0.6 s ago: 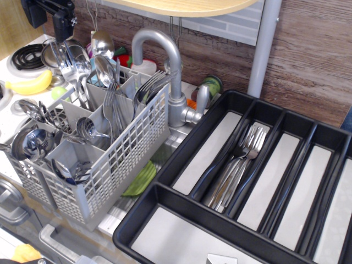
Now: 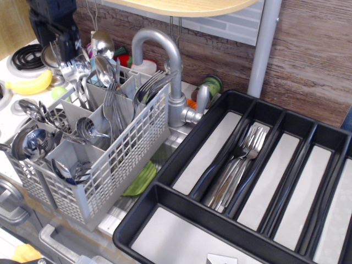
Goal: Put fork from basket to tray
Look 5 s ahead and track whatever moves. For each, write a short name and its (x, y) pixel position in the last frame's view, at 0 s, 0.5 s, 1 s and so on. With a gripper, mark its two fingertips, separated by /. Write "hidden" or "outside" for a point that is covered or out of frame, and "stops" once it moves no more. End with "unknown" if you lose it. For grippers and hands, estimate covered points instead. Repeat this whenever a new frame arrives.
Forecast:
silver fork: (78, 86) (78, 87) (78, 87) (80, 72) (83, 47) (123, 27) (163, 36) (201, 73) (213, 106) (222, 136) (219, 146)
silver fork: (111, 119) (111, 119) (111, 119) (111, 119) (111, 119) (124, 121) stops
black robot gripper: (45, 47)/(67, 61) (51, 50)/(64, 58) (57, 54)/(61, 56) outside outside outside outside (207, 9)/(211, 10) (217, 48)/(222, 50) (225, 83)/(229, 85) (221, 91)/(225, 94)

